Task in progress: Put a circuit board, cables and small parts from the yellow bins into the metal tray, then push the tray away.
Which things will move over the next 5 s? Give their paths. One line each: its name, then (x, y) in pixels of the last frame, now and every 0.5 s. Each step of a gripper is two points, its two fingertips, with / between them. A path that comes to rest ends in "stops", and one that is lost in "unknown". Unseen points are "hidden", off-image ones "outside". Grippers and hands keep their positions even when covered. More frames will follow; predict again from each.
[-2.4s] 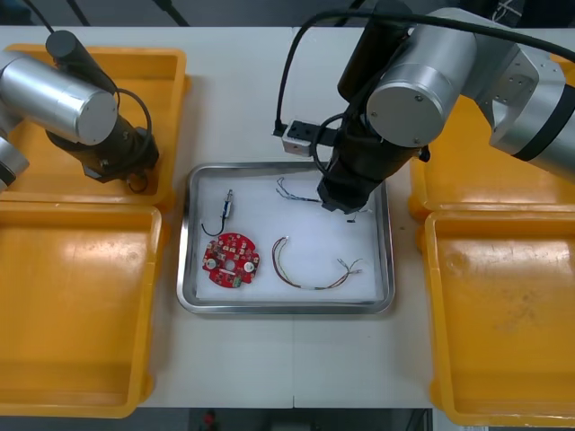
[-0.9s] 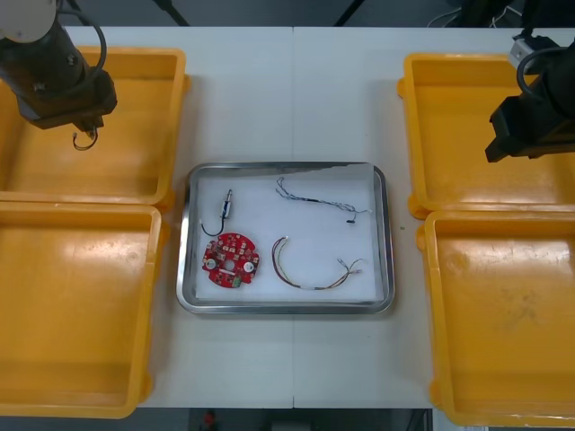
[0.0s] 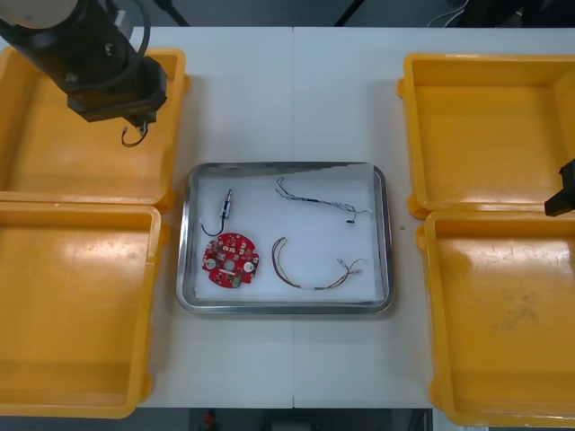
brass plug with curved black wire: (139, 126) (180, 169) (213, 203) hidden hidden hidden hidden hidden hidden (242, 219) (242, 219)
robot's left gripper: (150, 121)/(141, 123) (204, 162)/(195, 163) (230, 195)/(221, 195) (247, 204)/(239, 205) (254, 212)/(246, 212) (253, 217)/(245, 217) (255, 214)/(241, 214) (266, 210)/(247, 209) (253, 206)/(225, 206) (194, 173)/(159, 174) (116, 169)/(79, 168)
robot's right gripper: (546, 212)/outside (549, 226)/outside (548, 227)/outside stops

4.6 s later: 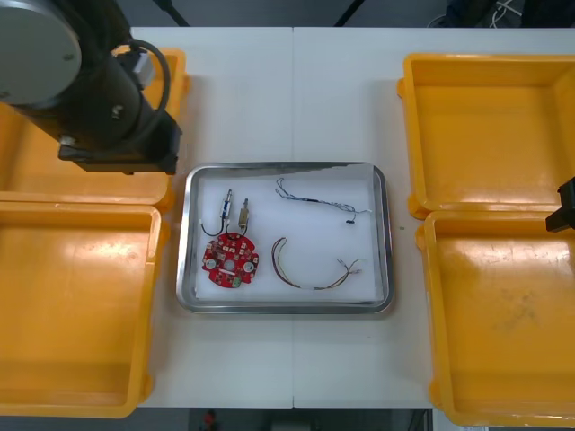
robot's left gripper: (174, 171)/(139, 172) (103, 170)/(67, 166) (41, 204)/(4, 201) (10, 238)/outside outside (2, 229)/outside (7, 230)/outside stops
robot's right gripper: (548, 227)/outside (545, 234)/outside (485, 238)/(517, 235) (411, 249)/(436, 233) (333, 266)/(346, 238) (303, 295)/(305, 263) (287, 321)/(286, 290) (287, 321)/(286, 290) (292, 325)/(291, 294) (291, 321)/(290, 291) (283, 317)/(283, 301)

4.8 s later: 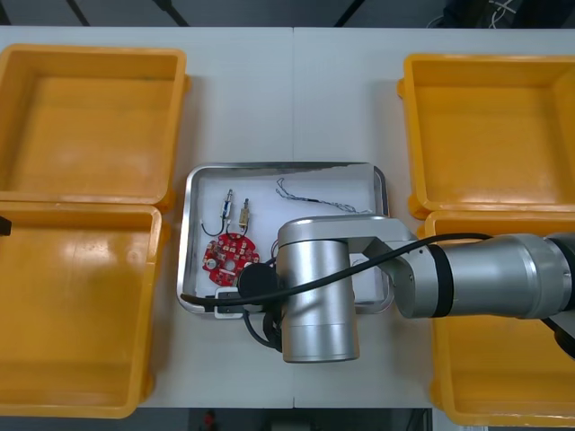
brass plug with curved black wire: (242, 219) (242, 219) (241, 216) (242, 211) (258, 169) (267, 131) (258, 98) (247, 81) (244, 68) stops
metal tray with white liner: (286, 238) (286, 238) (284, 236) (287, 229) (299, 186) (304, 149) (295, 111) (284, 93) (280, 79) (283, 76) (284, 76)
red circuit board: (231, 260) (231, 260) (229, 258) (232, 251) (246, 205) (253, 163) (245, 128) (235, 110) (233, 95) stops
silver plug with curved black wire: (222, 213) (222, 213) (221, 210) (222, 205) (240, 162) (250, 124) (241, 92) (230, 75) (227, 62) stops
thin blue twisted cable: (322, 201) (322, 201) (321, 200) (321, 193) (335, 155) (342, 122) (330, 89) (317, 71) (313, 57) (315, 53) hidden
curved multicoloured cable: (314, 269) (314, 269) (312, 268) (314, 260) (325, 215) (329, 176) (320, 140) (309, 120) (305, 105) (308, 101) hidden
robot's right gripper: (283, 317)/(283, 301) (284, 317)/(284, 299) (282, 313)/(282, 304) (287, 304)/(287, 295) (302, 246)/(302, 238) (299, 210)/(300, 203) (289, 173)/(289, 167) (278, 149)/(278, 143) (274, 130)/(275, 124) (279, 130)/(279, 120) (288, 143)/(291, 116)

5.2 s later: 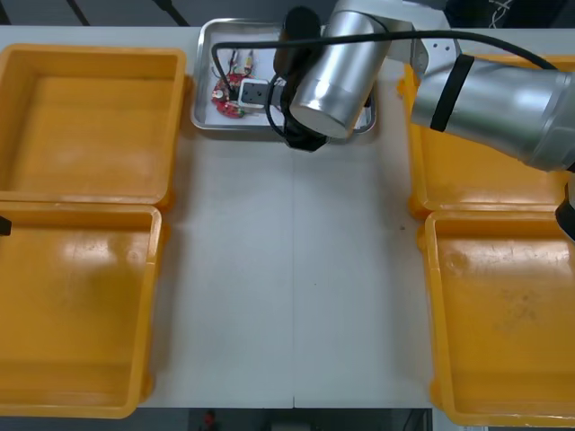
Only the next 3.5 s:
robot's right gripper: (294, 136)/(299, 108) (323, 129)/(341, 103) (408, 145)/(436, 128) (496, 170)/(530, 172) (534, 211)/(570, 218) (541, 216)/outside (537, 223)/(573, 226) (537, 224)/(573, 228)

